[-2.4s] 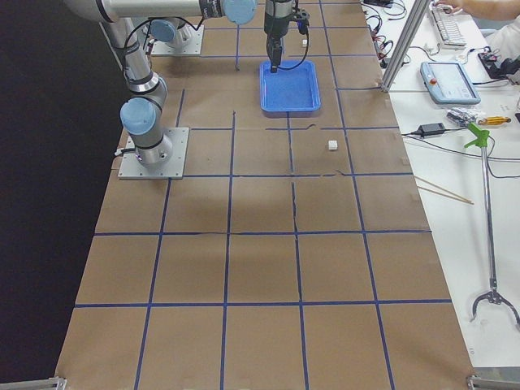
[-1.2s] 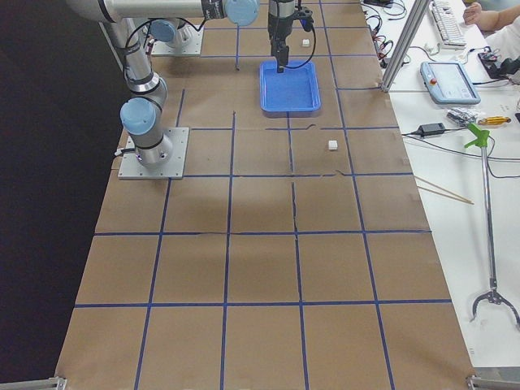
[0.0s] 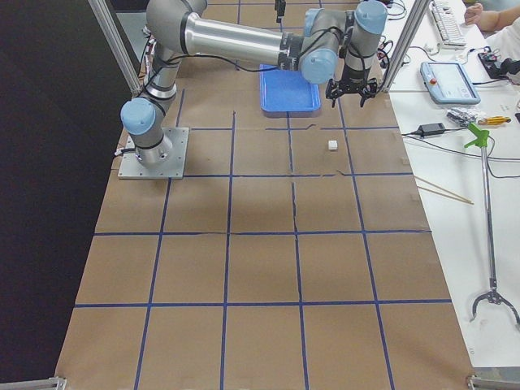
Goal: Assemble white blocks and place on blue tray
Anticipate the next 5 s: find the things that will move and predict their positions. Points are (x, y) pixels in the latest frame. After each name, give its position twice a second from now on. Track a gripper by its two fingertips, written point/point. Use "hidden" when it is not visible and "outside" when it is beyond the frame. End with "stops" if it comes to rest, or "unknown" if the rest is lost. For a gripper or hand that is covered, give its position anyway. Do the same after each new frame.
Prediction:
white block: hidden (305, 43) (305, 43) (305, 43) (305, 43) (305, 43) (305, 40) (305, 37) (301, 45) (294, 58) (289, 66)
robot's left gripper: (276, 8)/(278, 20) (281, 14)/(283, 25) (293, 15)/(296, 25) (306, 25)/(308, 34) (307, 36)/(307, 45) (304, 35)/(304, 45) (306, 40)/(306, 44) (307, 35)/(306, 39) (303, 40)/(298, 43) (295, 59)/(289, 60) (288, 70)/(281, 71)
robot's right gripper: (332, 104)/(358, 104) (342, 113)/(366, 110) (326, 127)/(348, 127) (323, 138)/(344, 138) (326, 142)/(347, 141) (323, 142)/(344, 142) (326, 140)/(343, 139) (324, 142)/(342, 141) (327, 143)/(338, 142) (328, 142)/(337, 142) (332, 138)/(340, 138)

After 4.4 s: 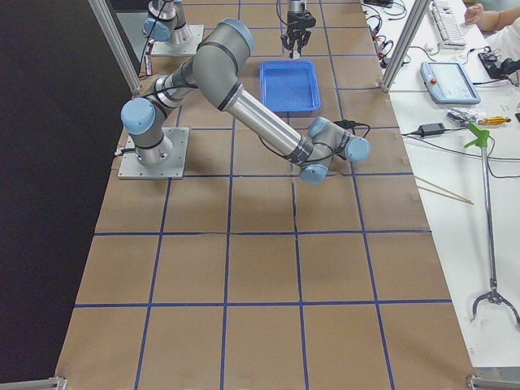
white block: (296, 55) (291, 64) (285, 73) hidden hidden hidden hidden hidden hidden hidden hidden
robot's left gripper: (298, 54)/(292, 56) (290, 68)/(283, 68) (287, 74)/(280, 75) (285, 77)/(278, 77) (285, 82)/(279, 82) (290, 80)/(275, 81) (300, 55)/(283, 60) (300, 12)/(289, 20) outside/(285, 5) outside outside
robot's right gripper: (328, 143)/(337, 142) (331, 140)/(339, 140) (329, 127)/(337, 127) (302, 113)/(311, 113) (289, 107)/(297, 107) (286, 107)/(294, 107) (286, 107)/(294, 107) (287, 96)/(296, 96) (290, 84)/(297, 84) (284, 82)/(291, 82) (281, 85)/(288, 85)

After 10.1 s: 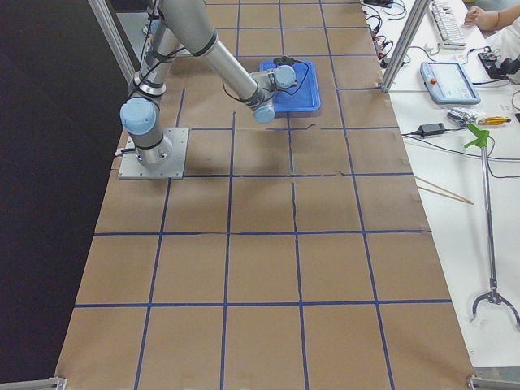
robot's right gripper: (277, 83)/(284, 84) (277, 84)/(284, 84) (277, 84)/(284, 84) (276, 83)/(286, 84) (277, 80)/(295, 82) (283, 79)/(300, 85) (284, 78)/(298, 91) (284, 75)/(292, 93) (280, 65)/(282, 82) (274, 53)/(272, 70) (277, 53)/(275, 70)

